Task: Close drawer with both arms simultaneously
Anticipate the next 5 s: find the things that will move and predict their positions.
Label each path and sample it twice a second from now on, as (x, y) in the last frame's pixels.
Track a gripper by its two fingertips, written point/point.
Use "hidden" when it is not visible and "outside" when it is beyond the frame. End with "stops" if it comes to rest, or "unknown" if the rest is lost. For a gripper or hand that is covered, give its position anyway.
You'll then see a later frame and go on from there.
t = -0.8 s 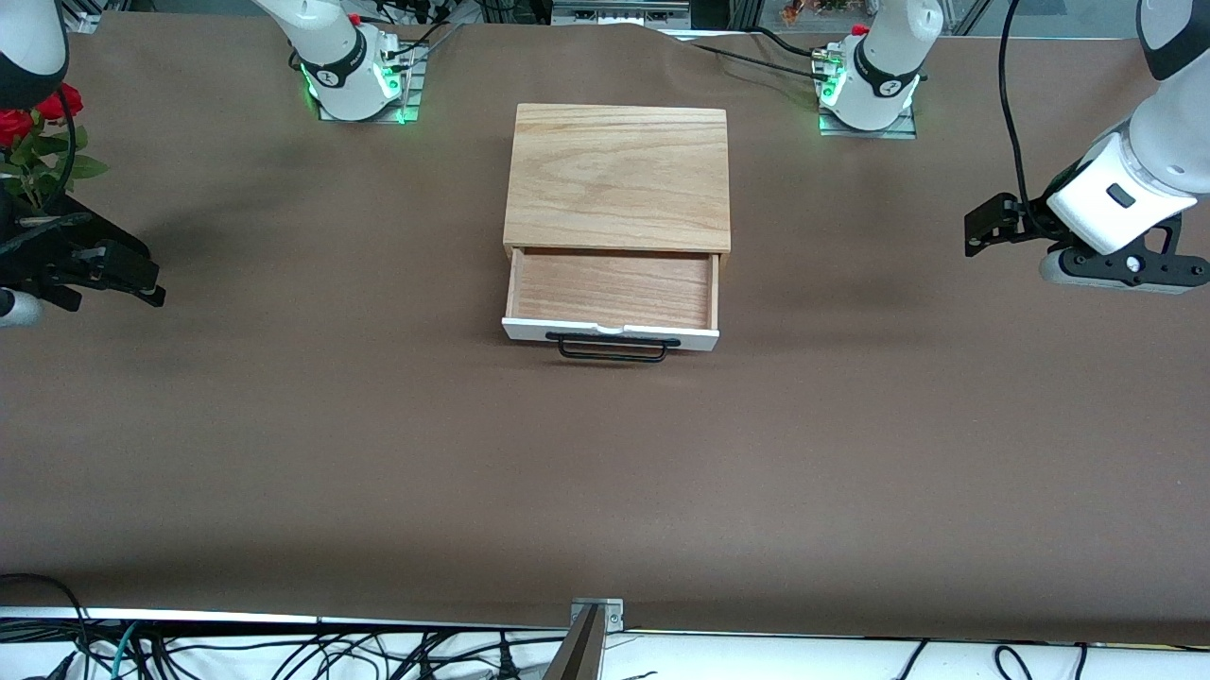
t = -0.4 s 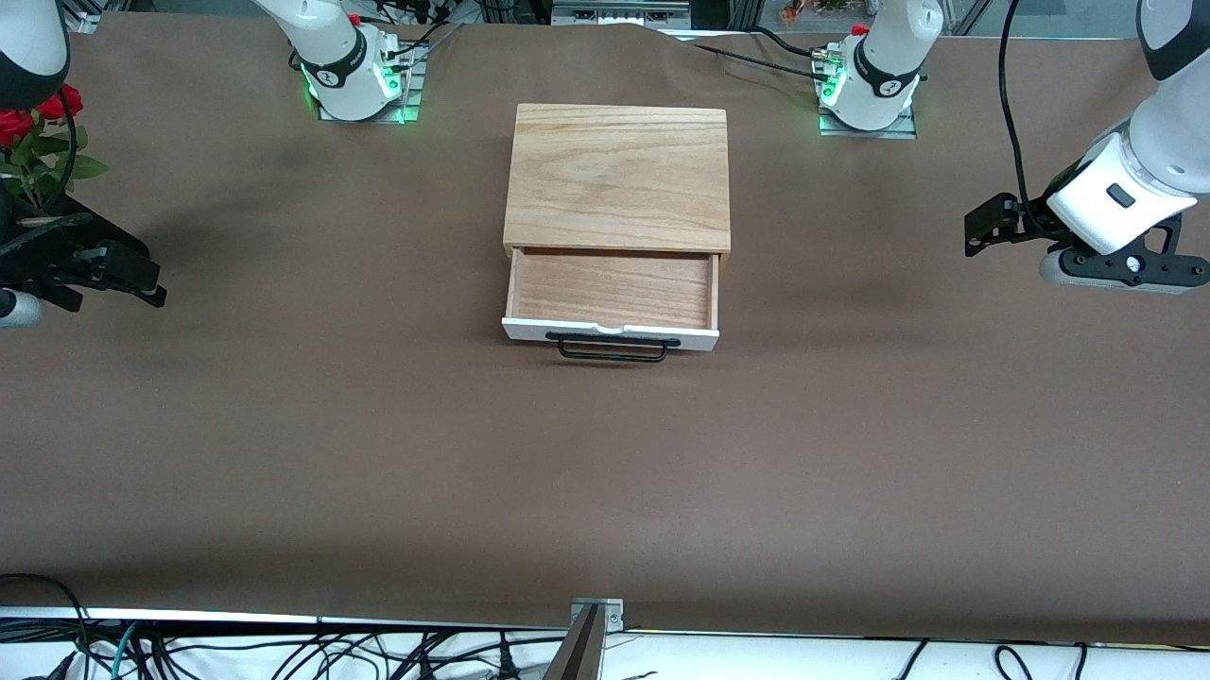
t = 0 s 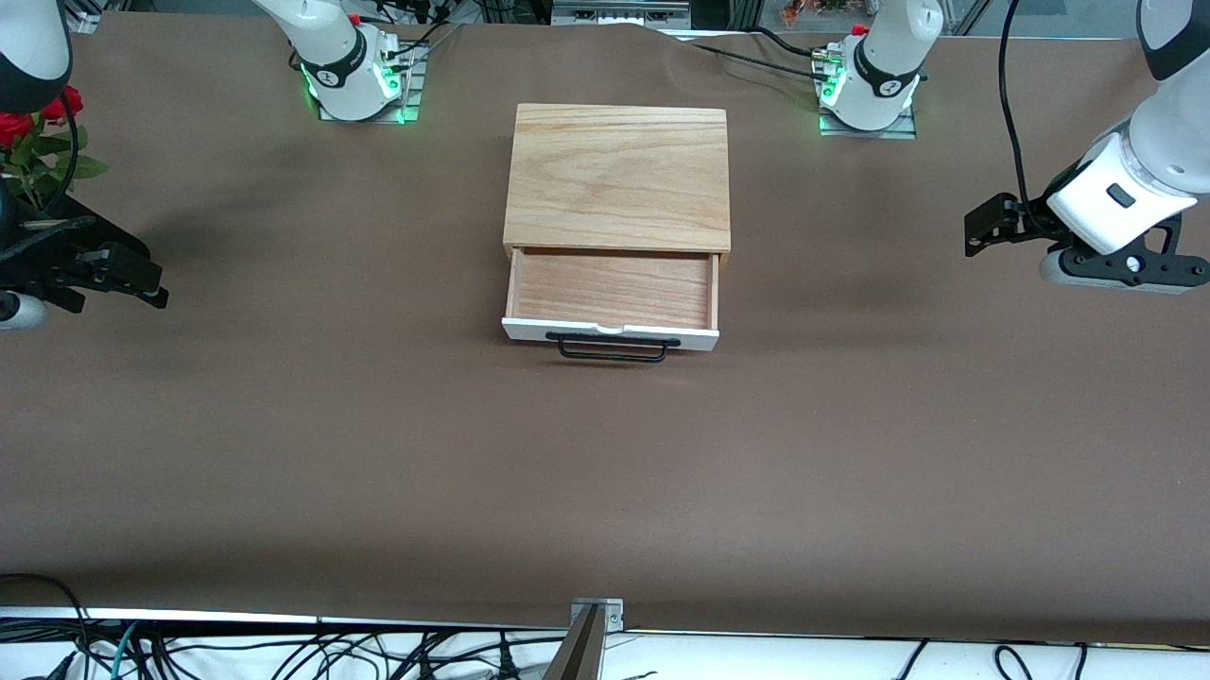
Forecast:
robot's left gripper: (969, 249)/(1045, 256) (969, 249)/(1045, 256) (969, 249)/(1045, 256) (969, 249)/(1045, 256) (969, 249)/(1045, 256) (969, 249)/(1046, 256) (943, 249)/(1017, 258) (832, 281)/(890, 295) (745, 351)/(798, 364) (671, 358)/(723, 367) (647, 351)/(698, 358)
robot's right gripper: (85, 307)/(162, 303) (85, 307)/(162, 303) (85, 307)/(162, 303) (86, 307)/(162, 303) (86, 307)/(163, 304) (137, 325)/(209, 319) (224, 356)/(292, 342) (373, 399)/(433, 384) (475, 406)/(529, 389) (513, 385)/(565, 368) (524, 367)/(574, 349)

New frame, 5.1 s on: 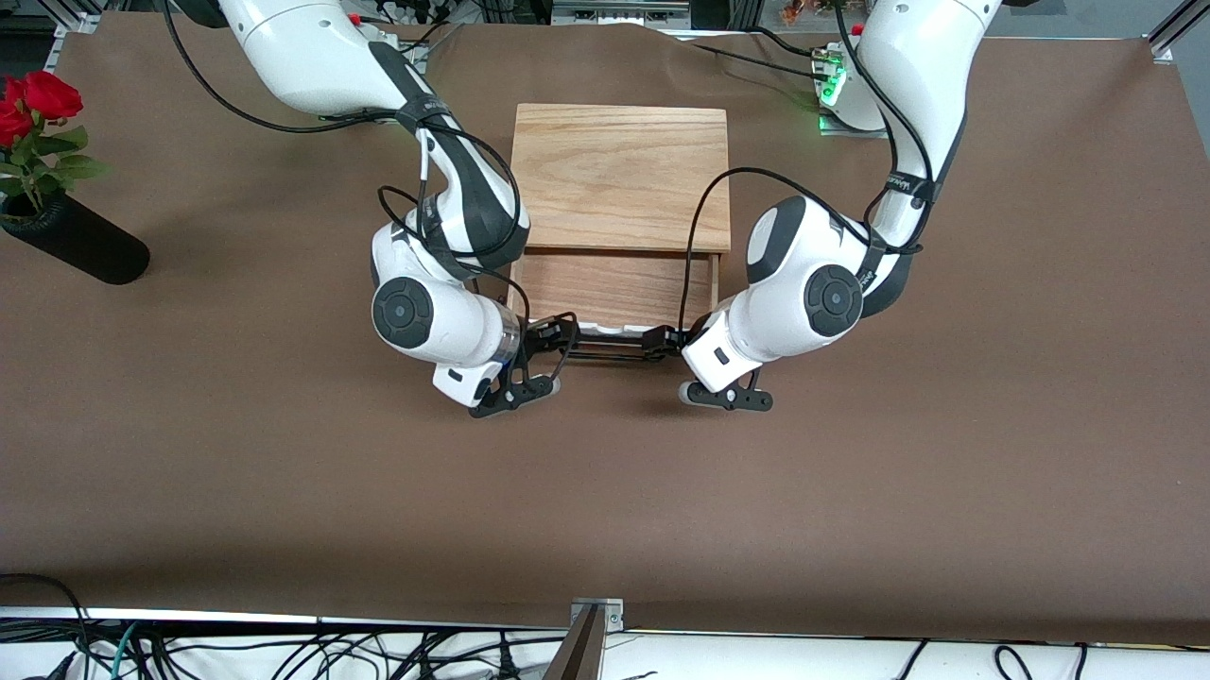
white-fronted wooden drawer: (613, 295) (613, 291) (613, 276) (614, 251) (616, 236) stops
robot's left gripper: (647, 350)/(697, 358) (643, 338)/(693, 346) (647, 317)/(697, 325) (654, 290)/(704, 300) (662, 267)/(712, 277) (665, 260)/(715, 270) (683, 286)/(735, 294) (769, 338)/(827, 344) (906, 350)/(978, 349) (999, 275)/(1076, 273) (985, 257)/(1062, 256)
robot's right gripper: (523, 362)/(573, 344) (523, 353)/(572, 336) (528, 332)/(576, 314) (531, 305)/(579, 286) (535, 283)/(581, 261) (537, 280)/(583, 259) (542, 295)/(591, 271) (423, 348)/(481, 328) (264, 370)/(328, 365) (137, 355)/(211, 359) (72, 309)/(145, 315)

